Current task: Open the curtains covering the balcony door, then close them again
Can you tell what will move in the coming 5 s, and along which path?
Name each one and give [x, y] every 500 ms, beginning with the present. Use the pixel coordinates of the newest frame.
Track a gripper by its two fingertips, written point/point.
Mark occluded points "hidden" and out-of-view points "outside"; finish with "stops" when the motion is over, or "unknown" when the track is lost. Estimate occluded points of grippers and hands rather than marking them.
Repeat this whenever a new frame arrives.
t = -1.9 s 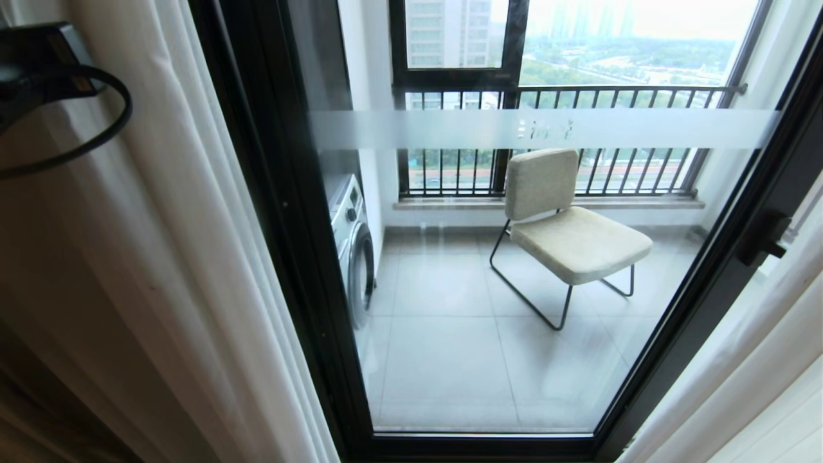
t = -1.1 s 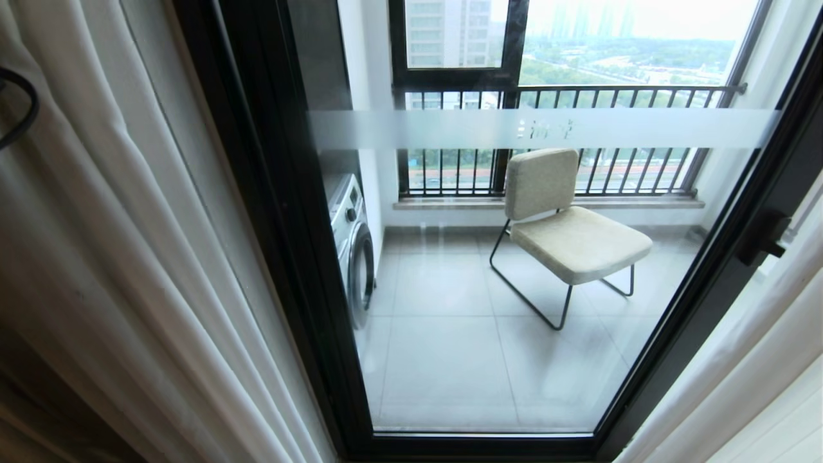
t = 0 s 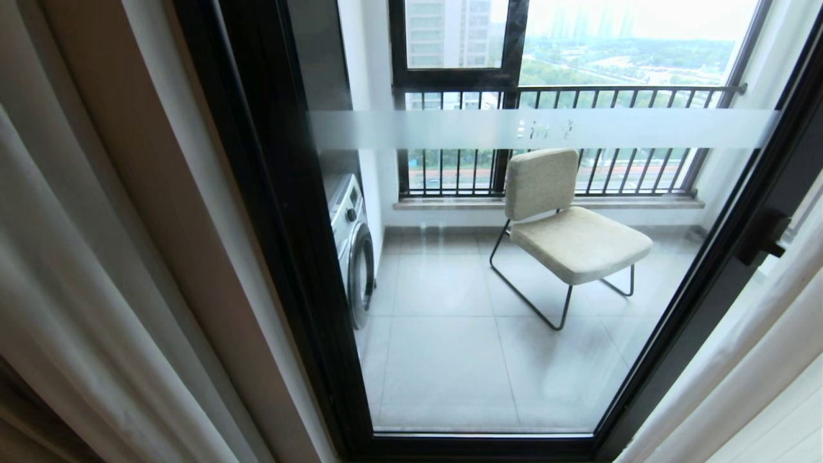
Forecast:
white sheer curtain: [87, 293] [81, 310] [74, 337] [73, 339] [75, 329] [78, 320] stops

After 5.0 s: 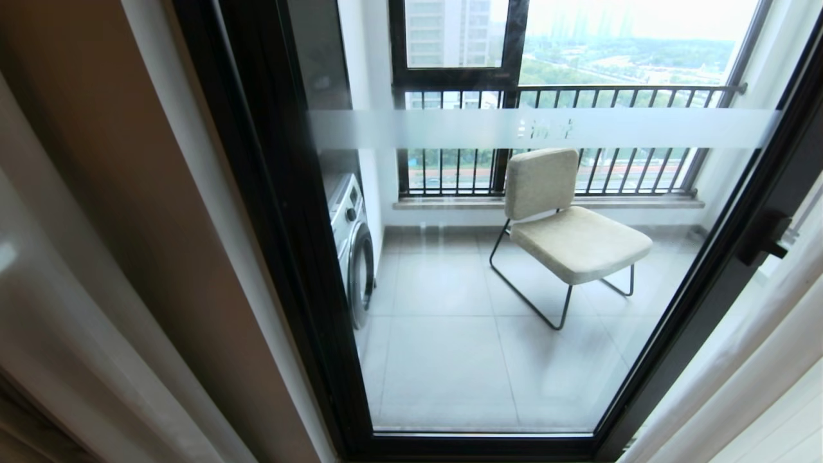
white sheer curtain: [80, 315] [80, 315] [80, 315] [80, 315] [80, 315] [80, 315] [80, 315] [80, 316] [77, 323] [69, 355] [60, 377]
white sheer curtain: [752, 367] [752, 367] [752, 367] [752, 367] [752, 367] [752, 367] [752, 367] [752, 366] [749, 361] [735, 328] [717, 289]
left gripper: [12, 251]/[4, 246] [43, 411]/[50, 425] outside outside outside outside outside outside outside outside outside

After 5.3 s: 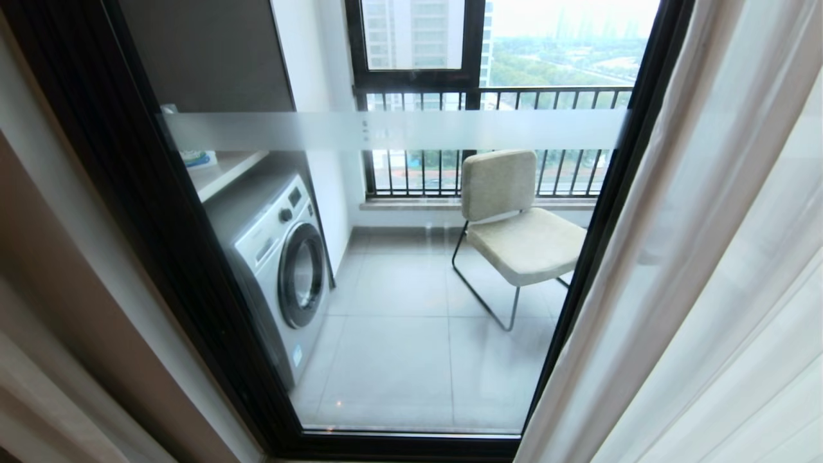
right gripper: outside outside outside outside outside outside [804, 162]/[822, 144] [757, 148]/[806, 127] [719, 118]/[794, 101] [718, 85]/[793, 79] [707, 63]/[781, 63]

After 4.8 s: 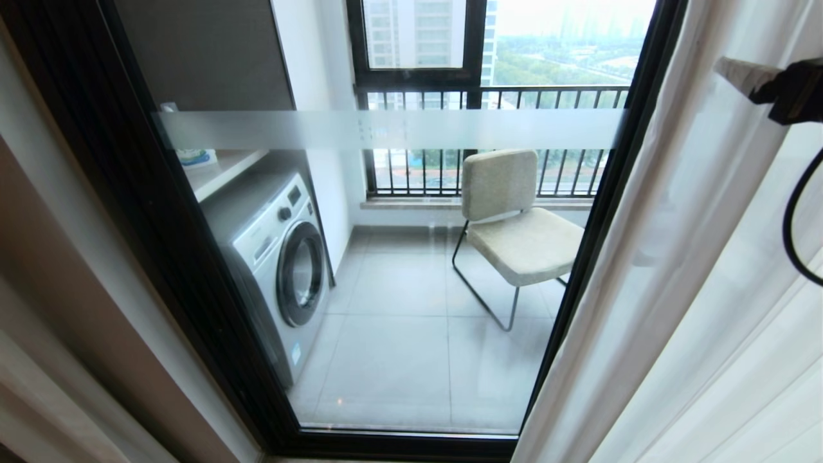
right gripper: [718, 64]/[792, 66] [701, 52]/[773, 53] [711, 35]/[738, 36] [727, 36]/[739, 35] [740, 38]/[748, 37] [752, 44]/[760, 41] [759, 50]/[767, 46] [766, 58]/[774, 54] [774, 63]/[781, 58] [776, 68]/[784, 62] [773, 69]/[781, 64]

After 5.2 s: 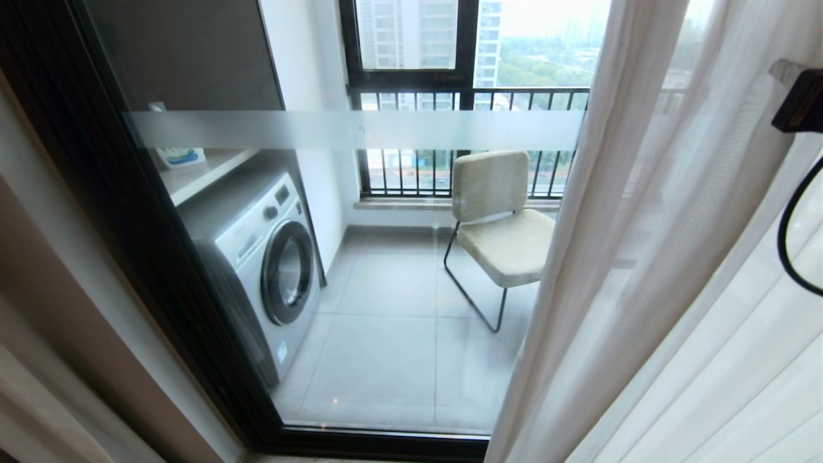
white sheer curtain: [51, 405] [46, 417] [39, 425] [32, 431] [28, 436] [22, 442] [16, 447] [11, 452] [6, 457] hidden hidden
white sheer curtain: [685, 248] [663, 241] [658, 239] [665, 242] [673, 242] [677, 243] [678, 244] [677, 244] [679, 243] [687, 246] [713, 257]
right gripper: [772, 69]/[779, 64] [782, 77]/[790, 72] [794, 82]/[801, 77] [807, 88]/[814, 83] [813, 92]/[819, 87] [817, 95]/[822, 90] outside outside outside outside outside

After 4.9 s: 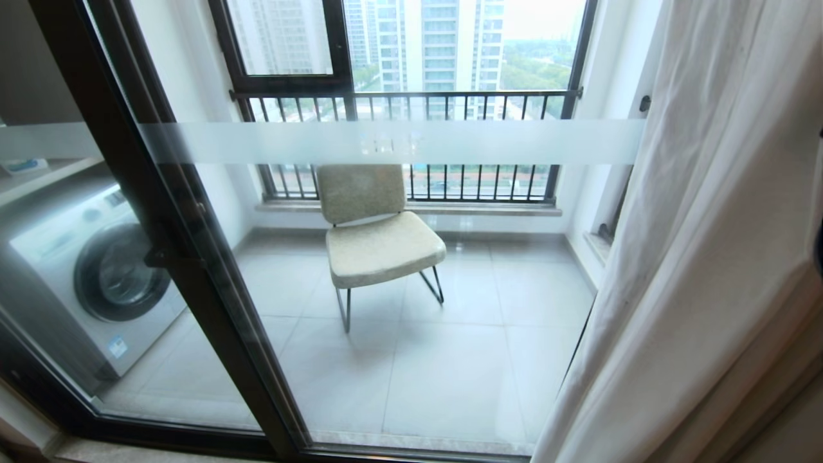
white sheer curtain: [714, 257] [708, 255] [702, 252] [707, 255] [719, 263] [732, 271] [745, 283] [758, 302] [765, 321] [769, 335] [769, 333]

